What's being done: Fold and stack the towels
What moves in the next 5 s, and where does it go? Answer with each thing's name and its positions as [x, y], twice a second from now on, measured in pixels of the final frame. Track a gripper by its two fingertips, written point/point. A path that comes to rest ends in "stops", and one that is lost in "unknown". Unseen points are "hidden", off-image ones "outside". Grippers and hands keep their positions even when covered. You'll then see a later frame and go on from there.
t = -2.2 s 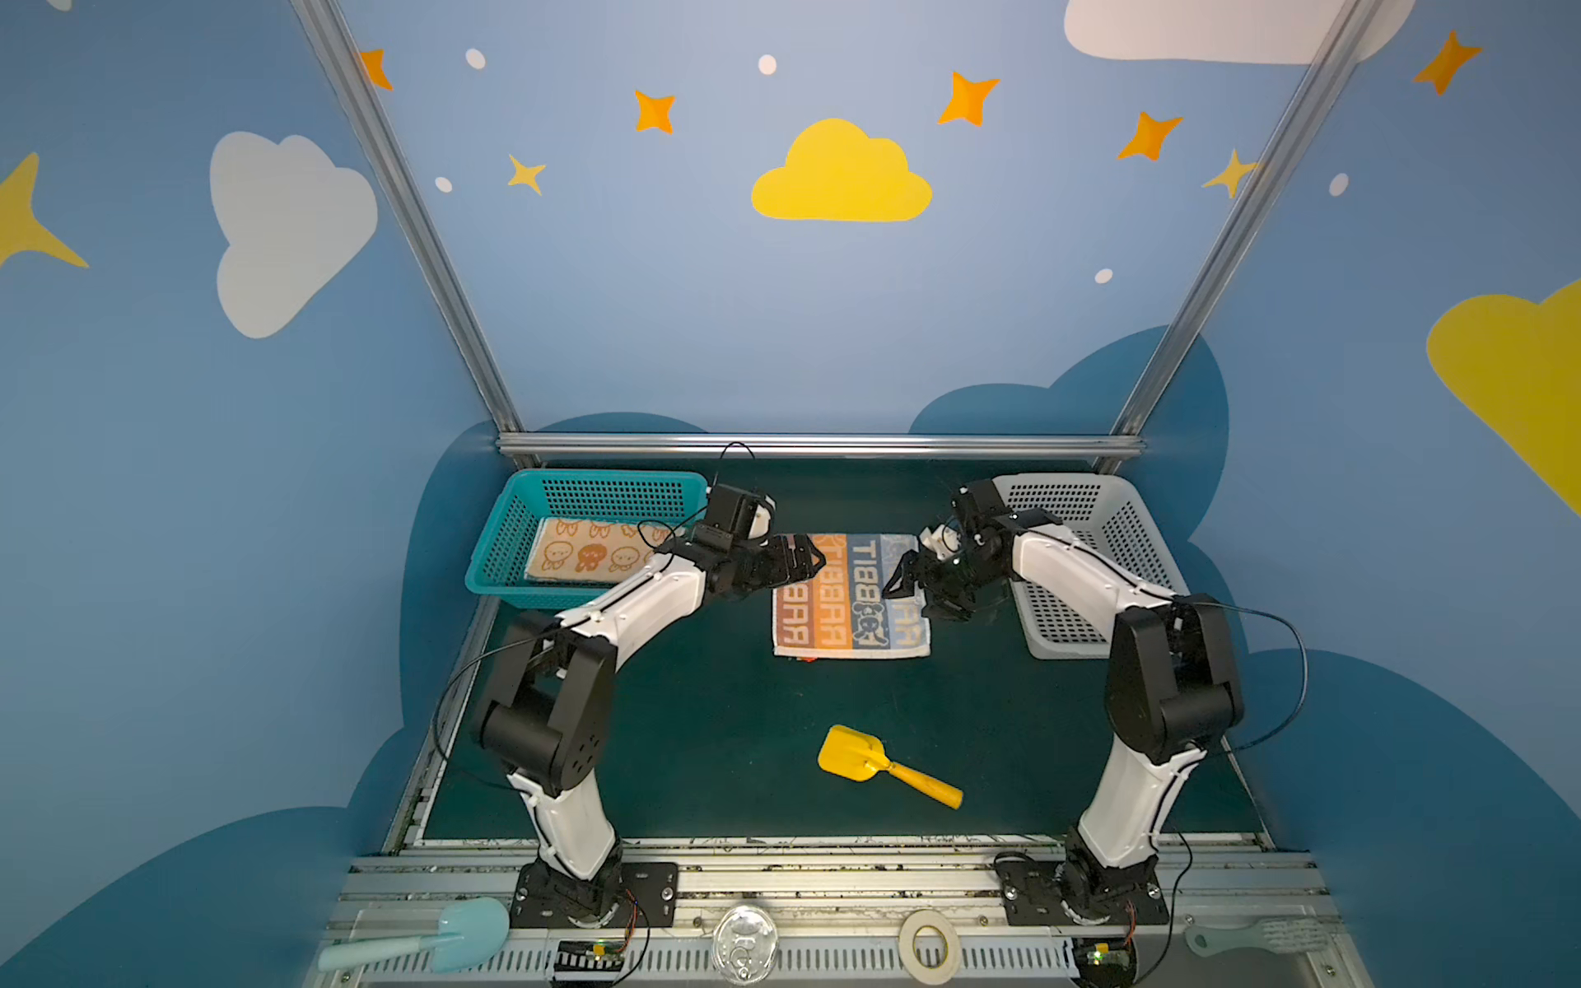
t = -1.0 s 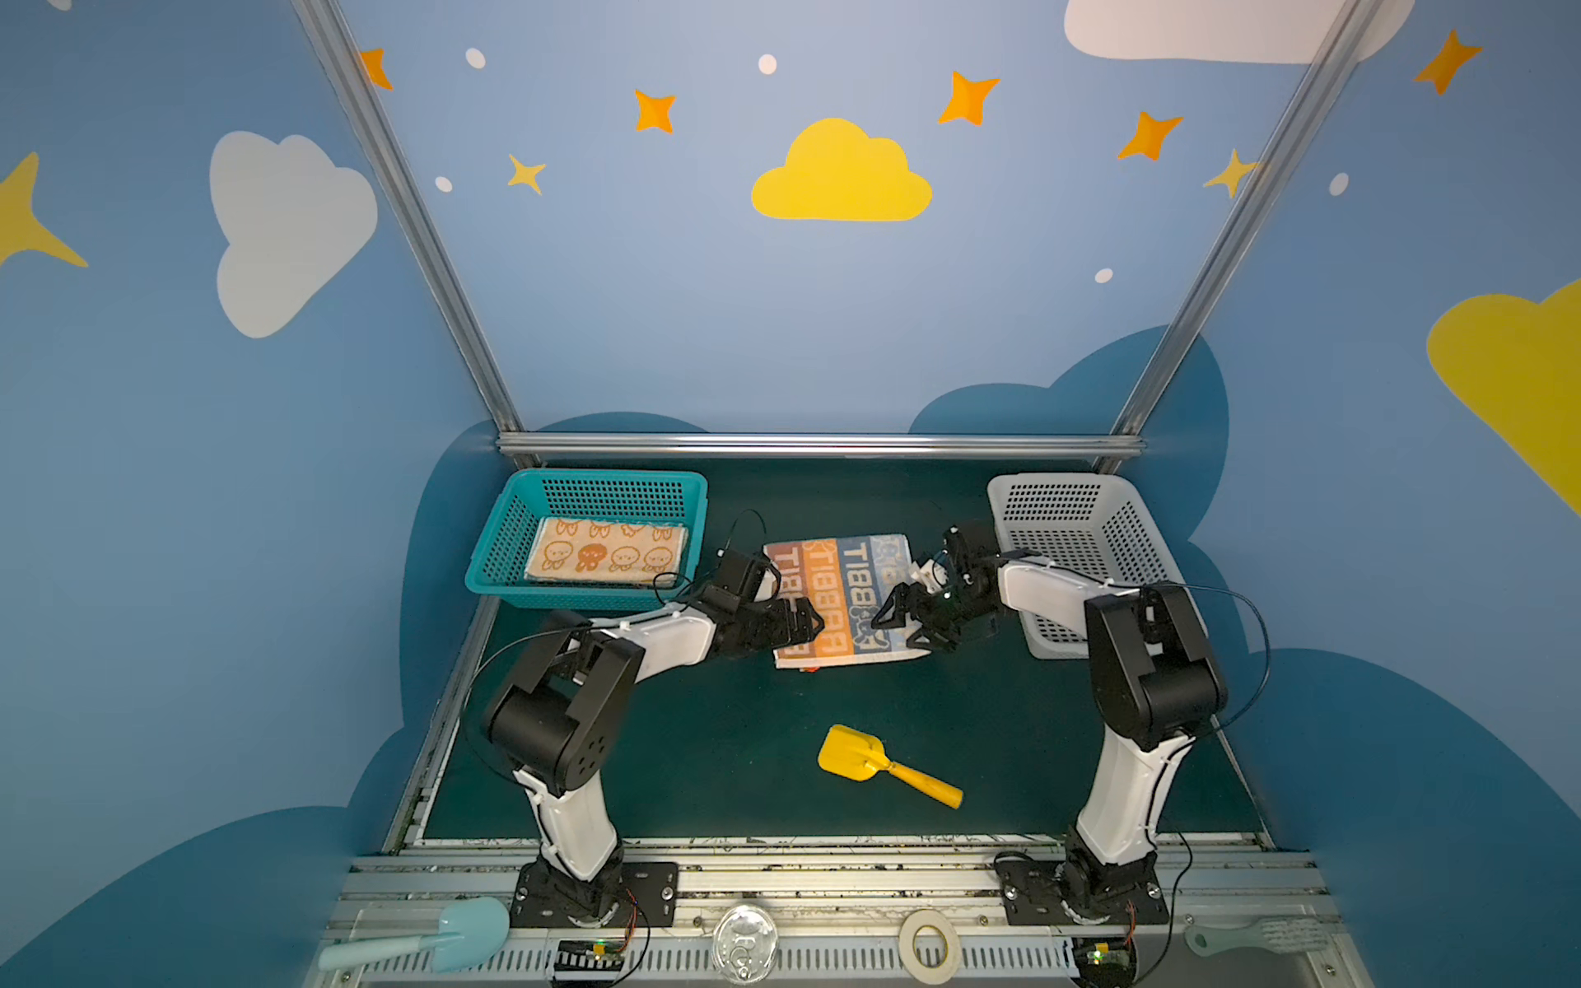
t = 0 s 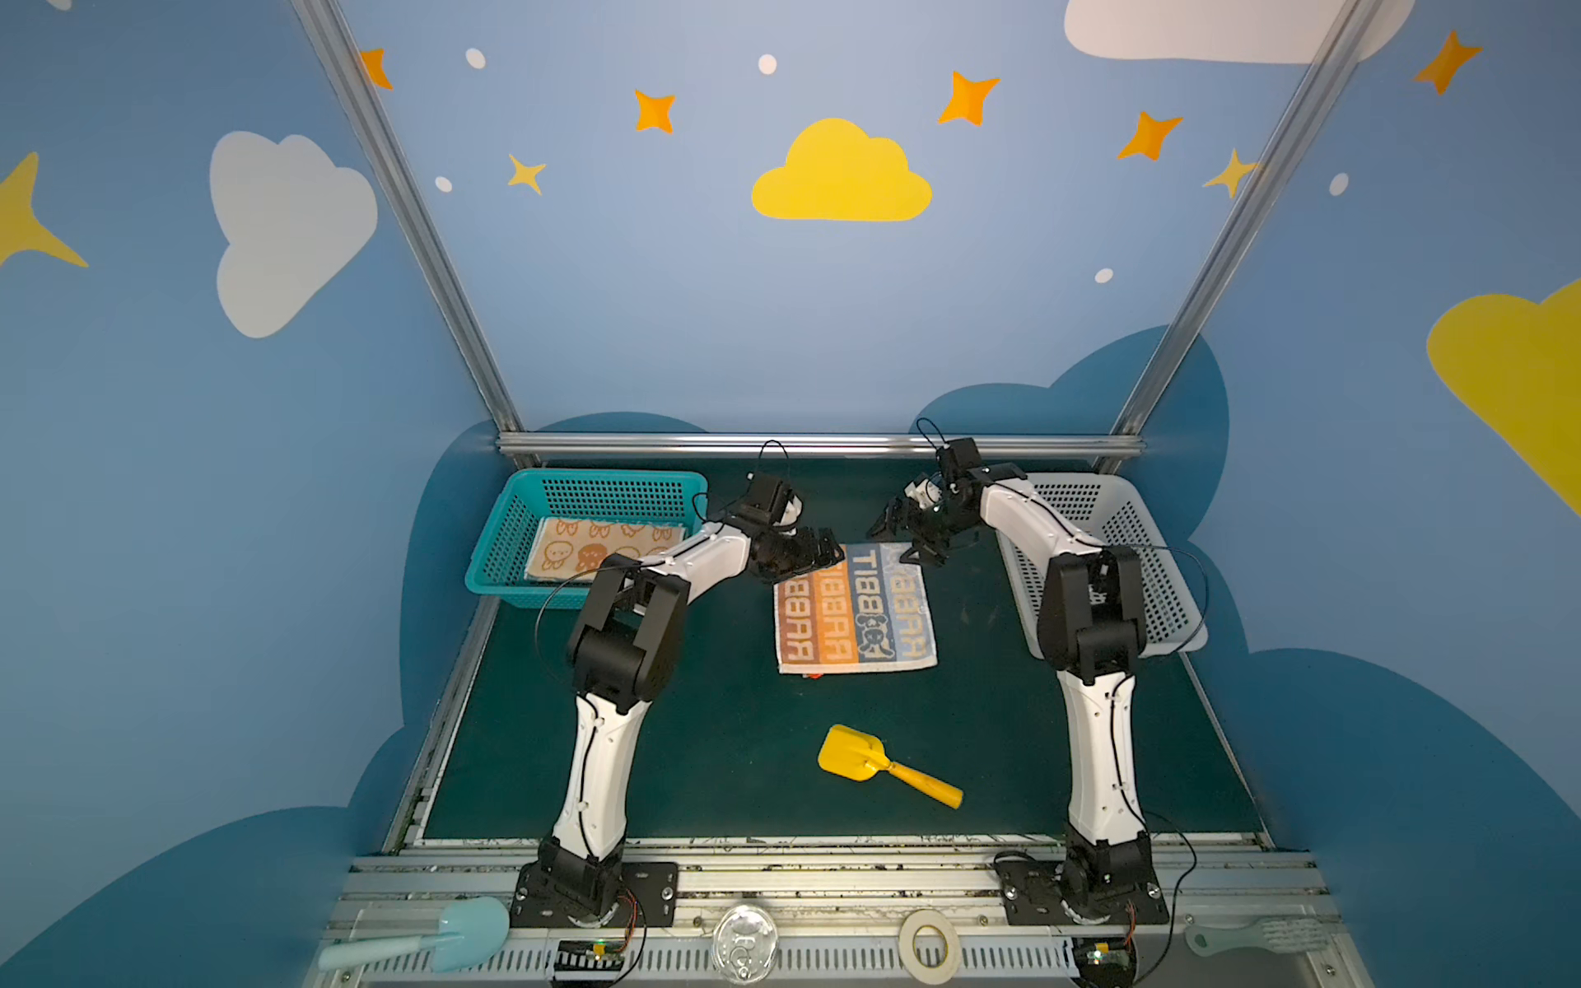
striped lettered towel: [852, 608] [852, 608] [852, 608] [852, 608] [851, 608] [851, 610] [853, 622] [857, 639] stops
left gripper: [833, 566]/[845, 551] [822, 553]/[833, 538] [808, 539]/[818, 526] [790, 552]/[799, 543] [781, 559]/[791, 551] [776, 568]/[786, 561] [775, 601]/[785, 595] [781, 644]/[791, 636] [794, 651]/[808, 636] [809, 660]/[826, 636] [806, 665]/[819, 651]
right gripper: [870, 536]/[902, 558] [876, 528]/[908, 552] [891, 530]/[923, 547] [898, 539]/[920, 548] [902, 541]/[918, 547] [910, 547]/[921, 552] [922, 580]/[932, 585] [925, 620]/[935, 625] [913, 611]/[935, 621] [898, 600]/[938, 617] [901, 625]/[941, 640]

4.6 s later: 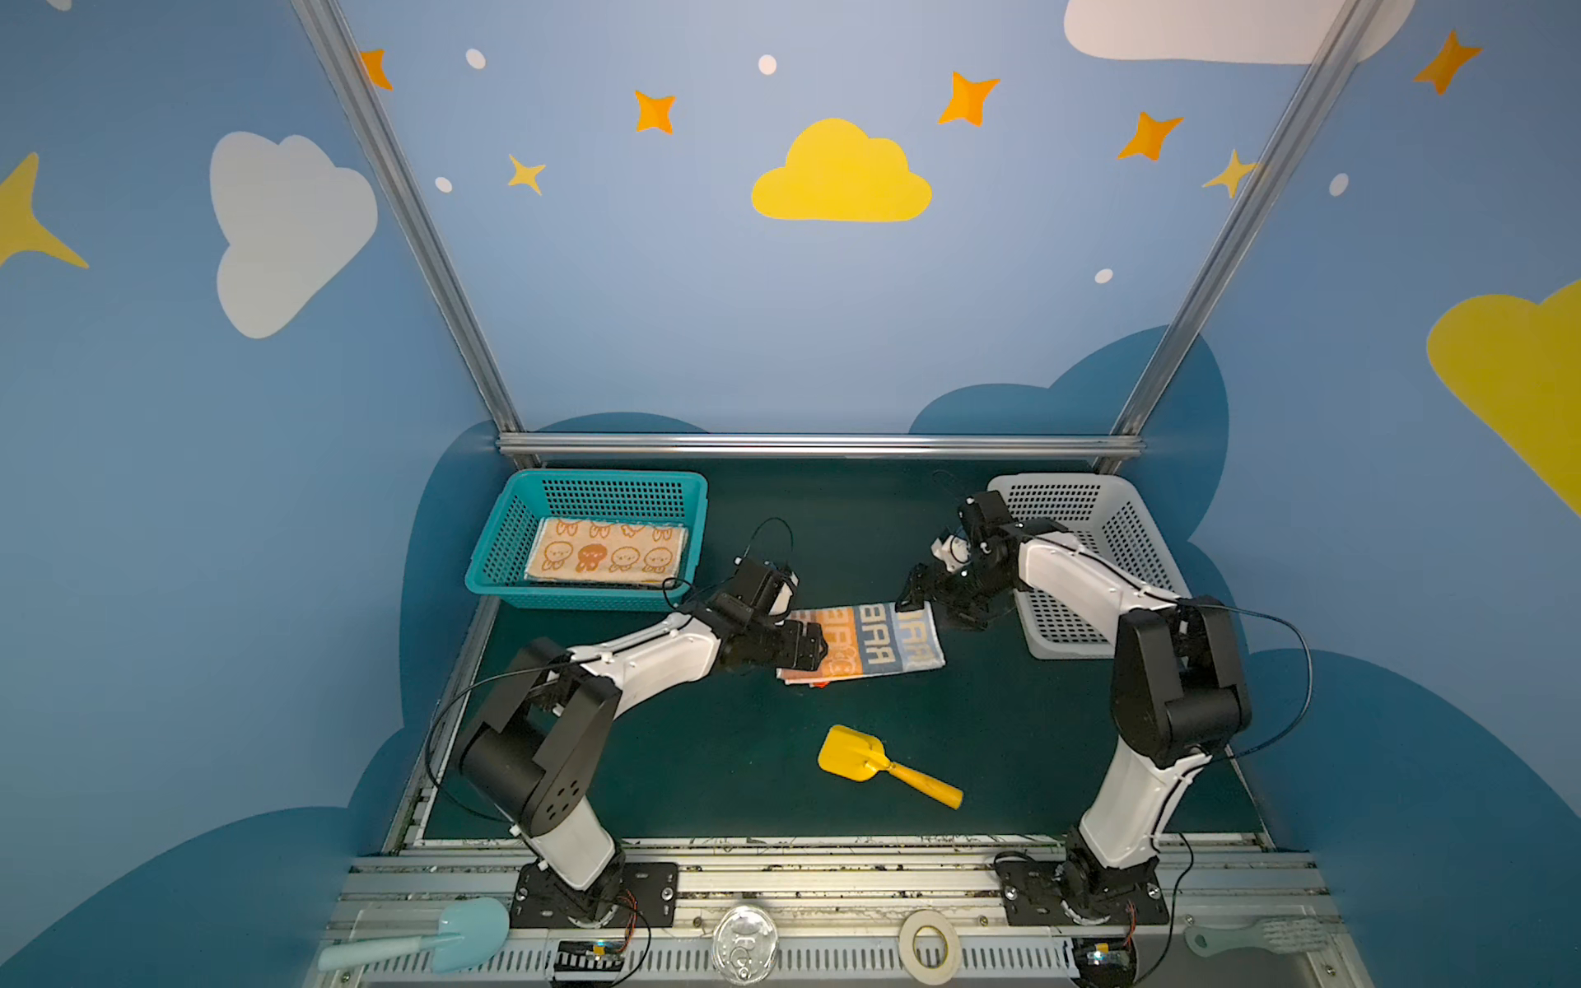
striped lettered towel: [860, 642] [860, 642] [847, 637] [738, 574] [656, 532] [625, 537] [611, 543] stops
grey plastic basket: [1094, 563] [1094, 563] [1094, 563] [1094, 563] [1094, 563] [1094, 563] [1094, 563] [1092, 565] [1064, 562] [958, 543] [930, 536]
left gripper: [810, 669]/[825, 647] [805, 664]/[818, 652] [786, 645]/[798, 640] [687, 571]/[699, 567] [602, 529]/[614, 525] [568, 537]/[582, 532] [593, 520]/[614, 503] [746, 532]/[773, 500] [787, 588]/[812, 554] [752, 606]/[769, 568] [682, 617]/[701, 582]
right gripper: [899, 605]/[939, 622] [902, 630]/[941, 645] [872, 627]/[917, 642] [835, 580]/[878, 591] [810, 556]/[852, 563] [820, 568]/[863, 573] [927, 549]/[964, 559] [993, 559]/[1020, 568] [965, 566]/[990, 572] [866, 552]/[888, 557] [929, 531]/[960, 537]

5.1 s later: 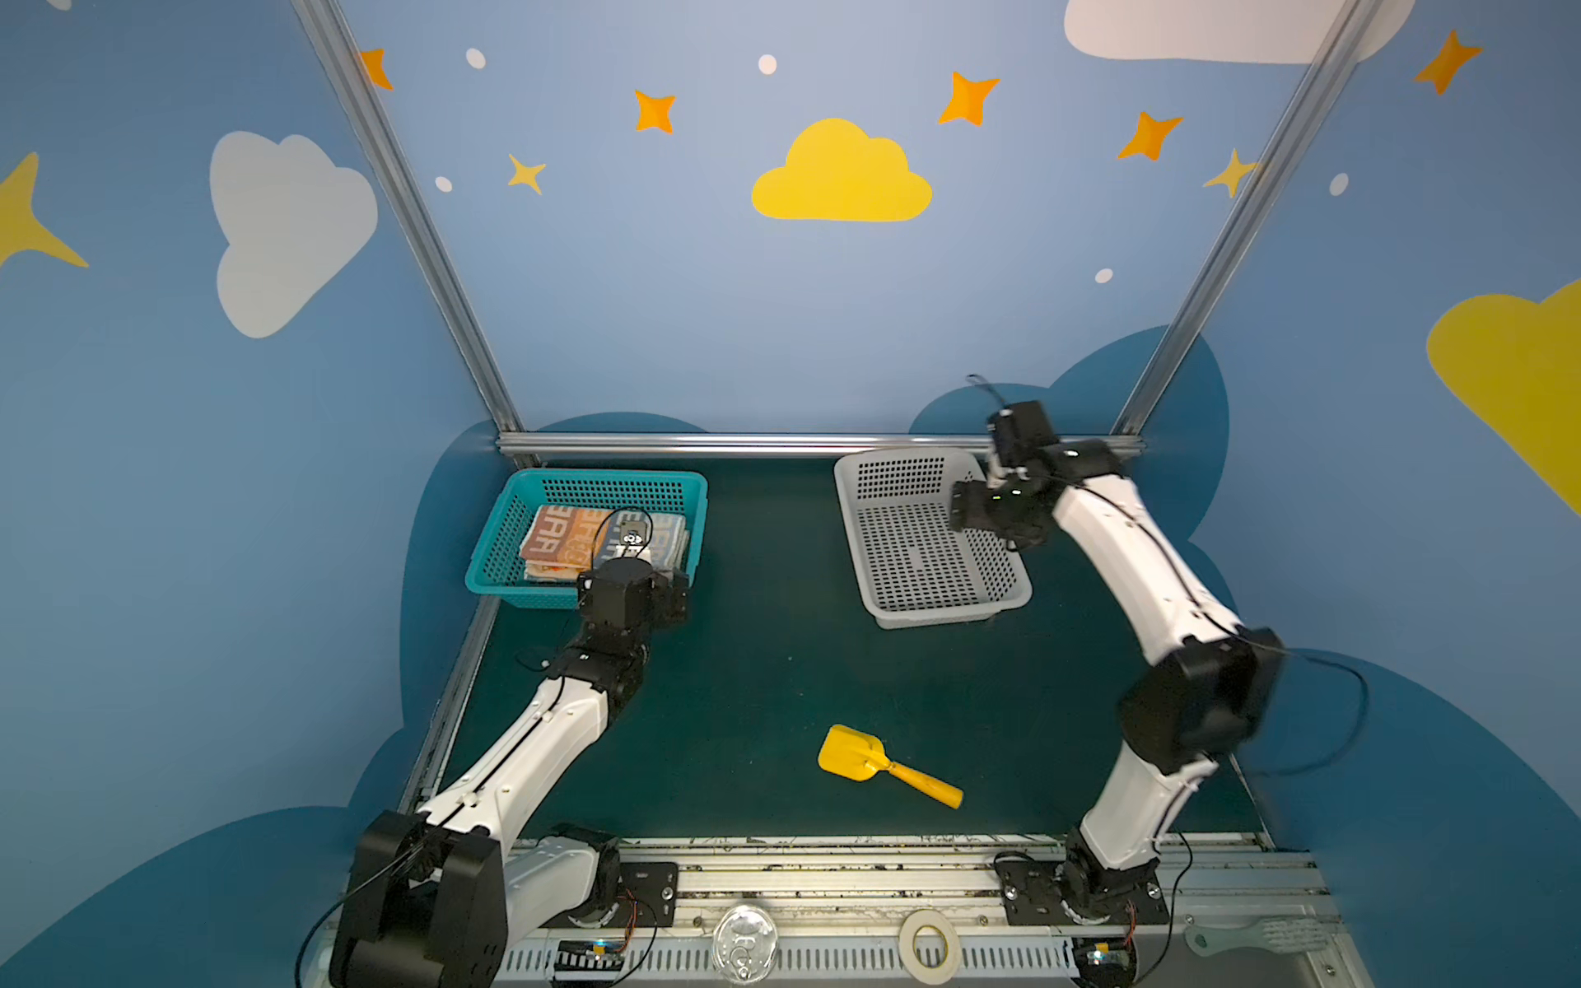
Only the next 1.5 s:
left gripper: [667, 620]/[687, 585] [645, 632]/[667, 598] [642, 625]/[652, 585] [652, 622]/[662, 580]
right gripper: [951, 526]/[983, 534] [1018, 613]/[1043, 632] [1003, 598]/[1025, 620] [1013, 595]/[1035, 620]

